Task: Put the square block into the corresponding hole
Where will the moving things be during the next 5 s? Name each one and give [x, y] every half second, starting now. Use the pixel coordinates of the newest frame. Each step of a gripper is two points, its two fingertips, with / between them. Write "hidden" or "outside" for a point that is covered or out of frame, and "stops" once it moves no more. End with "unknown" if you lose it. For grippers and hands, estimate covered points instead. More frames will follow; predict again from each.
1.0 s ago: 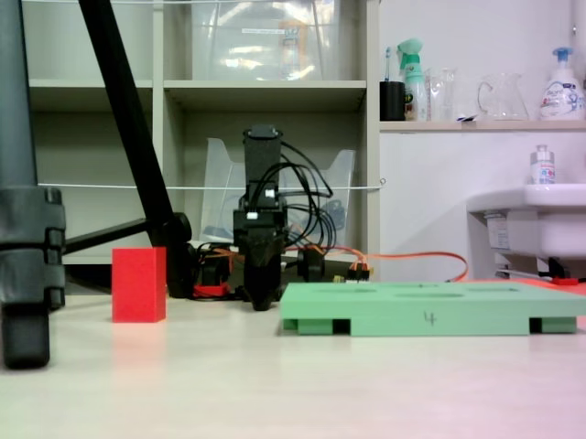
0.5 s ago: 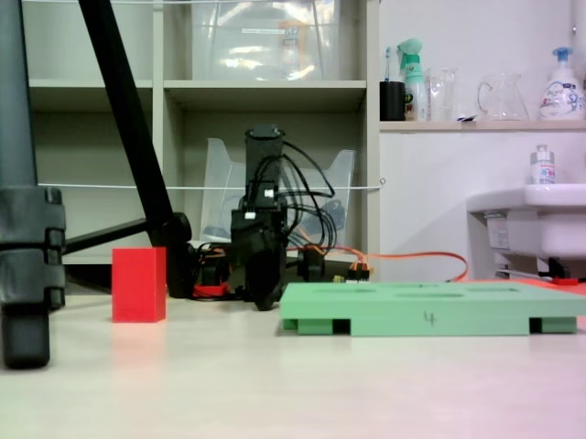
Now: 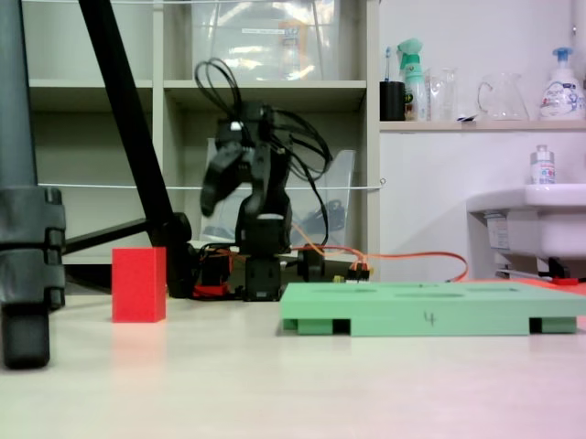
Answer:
red square block: [139, 284] [139, 284] [142, 284] [145, 284] [152, 282] [190, 252] [290, 210] [426, 212] [480, 234] [485, 247] [489, 265]
black robot gripper: [206, 215]/[251, 216] [147, 181]/[218, 212] [133, 224]/[200, 244] [118, 266]/[183, 276] [122, 283]/[181, 287] [164, 255]/[217, 256] [265, 212]/[318, 212] [399, 222]/[453, 209] [451, 245]/[505, 230] [455, 258]/[509, 242] [458, 277]/[515, 263]

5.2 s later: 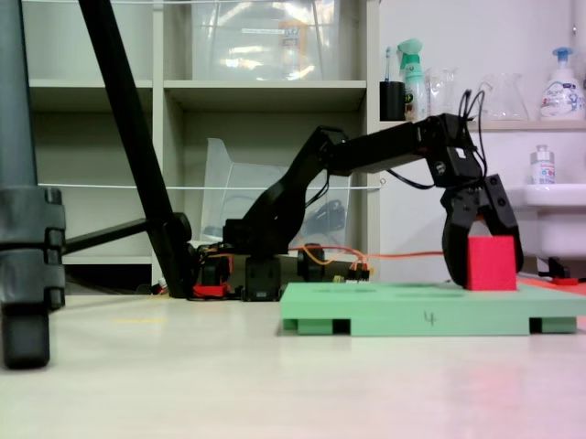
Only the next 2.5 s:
black robot gripper: [461, 285]/[517, 273] [424, 250]/[494, 244] [355, 131]/[365, 128] [239, 207]/[249, 210] [243, 308]/[249, 309] [242, 307]/[248, 308]

